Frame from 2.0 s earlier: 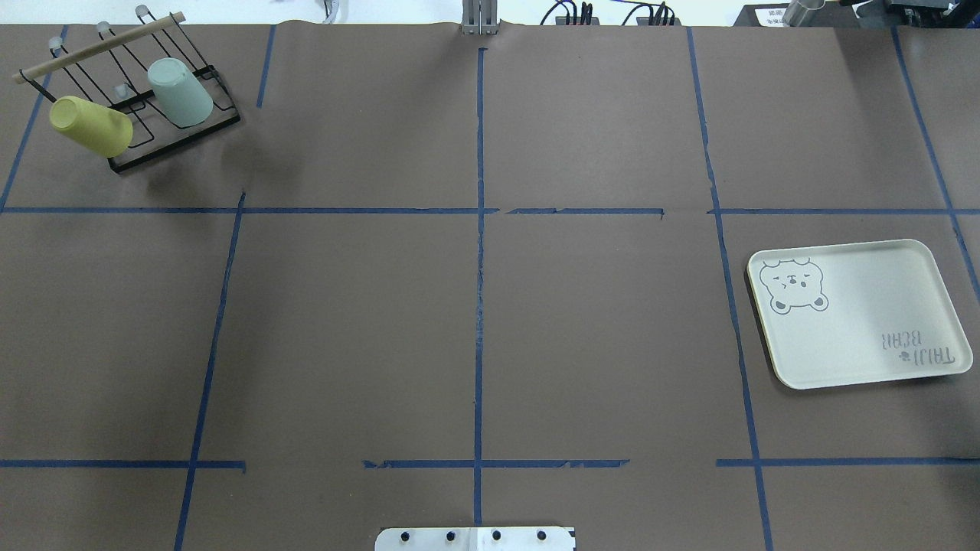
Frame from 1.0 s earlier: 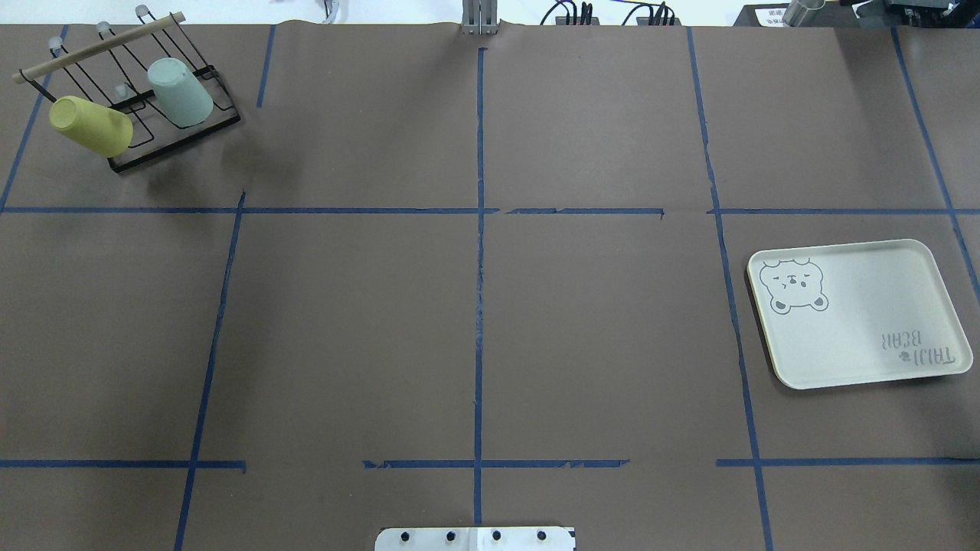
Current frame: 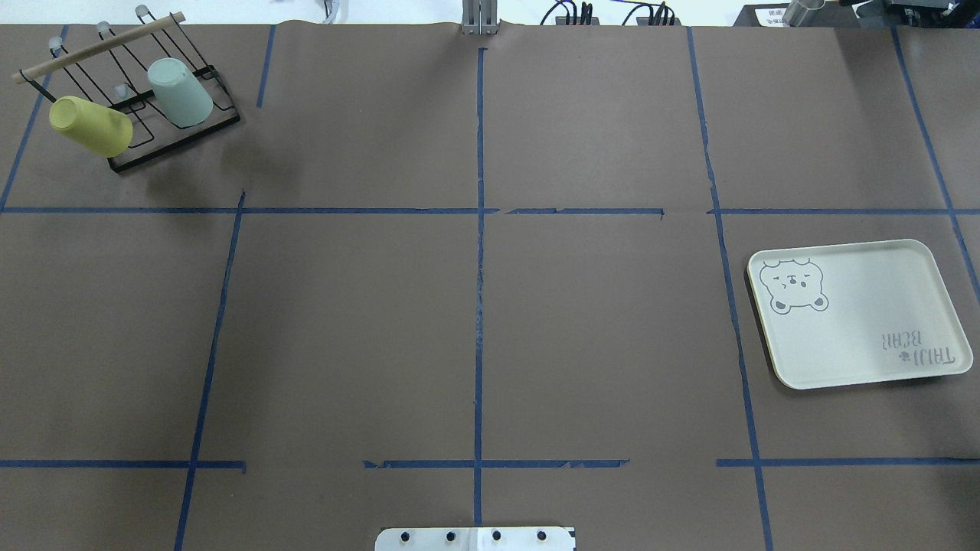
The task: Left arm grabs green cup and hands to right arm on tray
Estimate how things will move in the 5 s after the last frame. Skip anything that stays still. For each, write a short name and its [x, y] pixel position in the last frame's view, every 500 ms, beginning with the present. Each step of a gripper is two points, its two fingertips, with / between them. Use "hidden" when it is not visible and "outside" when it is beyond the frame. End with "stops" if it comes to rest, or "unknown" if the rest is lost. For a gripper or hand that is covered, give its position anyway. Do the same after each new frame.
robot's left gripper: outside outside [48, 132]/[119, 139] [113, 89]/[183, 94] [140, 65]/[205, 66] [139, 66]/[200, 64] [135, 68]/[196, 66] [132, 74]/[193, 72] [134, 78]/[194, 76] [139, 82]/[198, 80] [145, 85]/[199, 84]

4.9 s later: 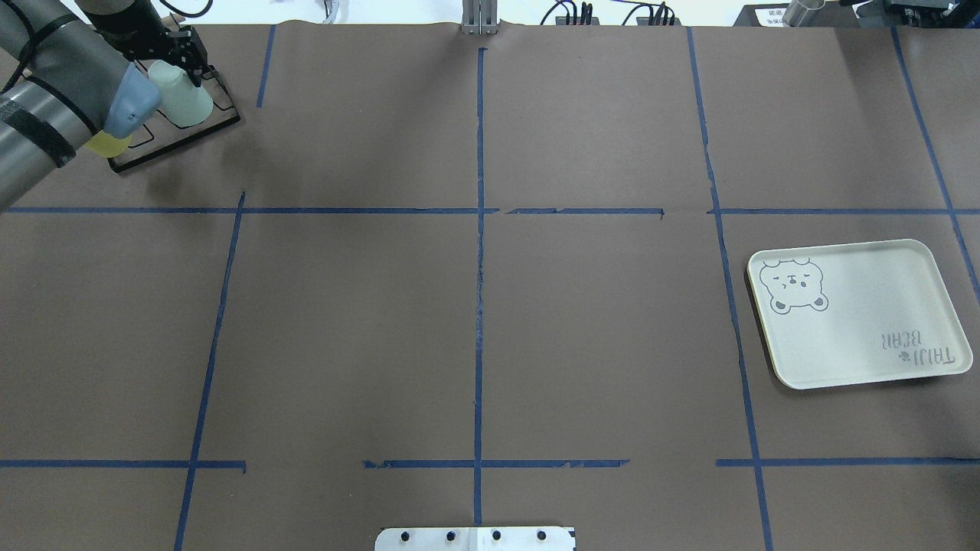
pale green cup: [179, 92] [176, 89] [155, 80] [144, 62] [176, 78] [306, 160] [398, 204] [419, 239] [437, 274] [454, 302] [467, 322]
robot's left gripper: [144, 85]/[199, 84] [154, 82]/[194, 81] [121, 73]/[164, 71] [107, 48]/[154, 45] [162, 89]/[207, 76] [273, 160]/[314, 144] [375, 213]/[410, 189] [391, 251]/[413, 221] [415, 296]/[424, 259] [435, 326]/[435, 285] [451, 357]/[449, 312]
robot's right gripper: outside outside outside outside outside [871, 273]/[915, 261] [745, 252]/[786, 257] [699, 245]/[728, 267] [661, 264]/[669, 297] [587, 308]/[588, 347] [571, 298]/[571, 339]

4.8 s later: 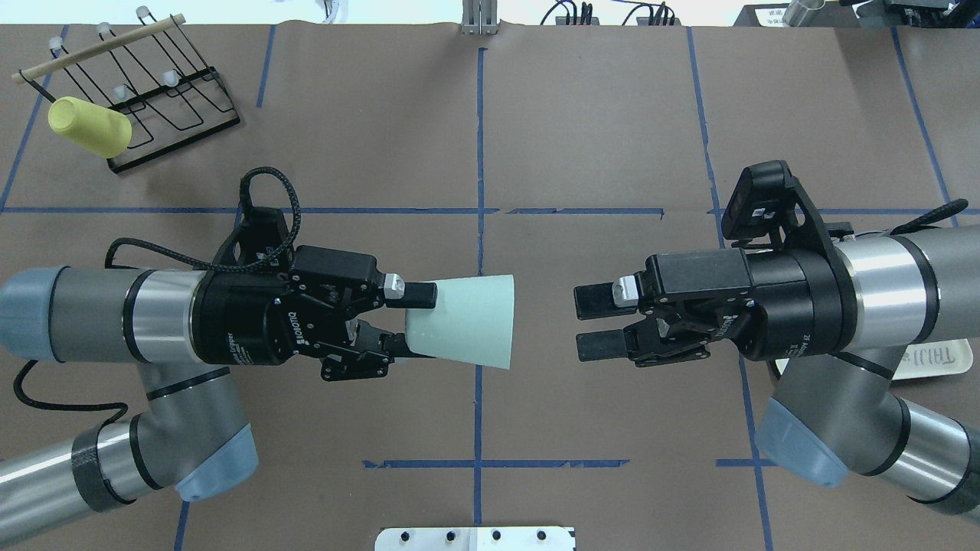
pale green cup: [461, 320] [476, 326] [489, 334] [498, 344] [501, 342] [503, 340] [504, 333] [519, 321] [659, 267] [785, 221] [872, 213]
robot's left gripper: [442, 341]/[440, 297] [463, 365]/[460, 319] [470, 358]/[466, 311] [480, 373]/[476, 326] [484, 371]/[478, 324] [484, 370]/[478, 322] [475, 365]/[462, 297] [467, 355]/[453, 284] [437, 293]/[426, 224] [402, 237]/[424, 186] [334, 235]/[385, 206]
robot's right gripper: [574, 307]/[575, 347] [562, 281]/[561, 326] [539, 286]/[538, 332] [530, 281]/[530, 323] [514, 298]/[516, 317] [513, 310]/[514, 314] [516, 311]/[516, 313] [533, 302]/[533, 304] [669, 248]/[669, 250] [803, 199]/[804, 201] [863, 199]/[865, 200]

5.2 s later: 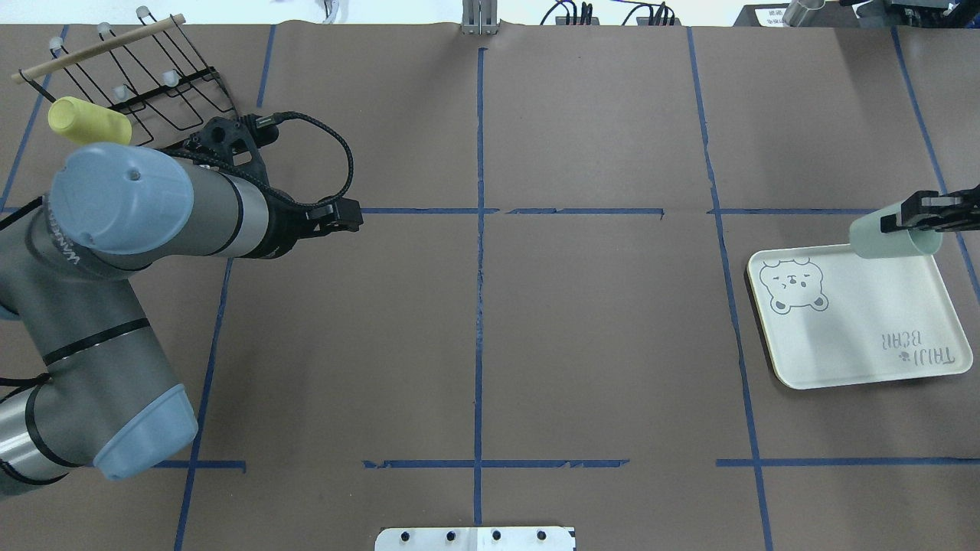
pale green cup: [894, 233] [910, 283] [902, 291] [886, 291] [876, 293] stops
robot's left gripper: [295, 241]/[355, 223] [248, 243]/[315, 239] [246, 242]/[313, 239] [246, 242]/[314, 239] [245, 243]/[313, 239] [220, 230]/[289, 232] [140, 187]/[213, 203] outside/[45, 187] outside outside outside
robot's right gripper: [876, 227]/[878, 227] [885, 286]/[887, 286] [871, 285]/[873, 285] [859, 292]/[861, 292] [841, 295]/[872, 290] [865, 257]/[928, 248] [947, 217]/outside outside outside outside outside

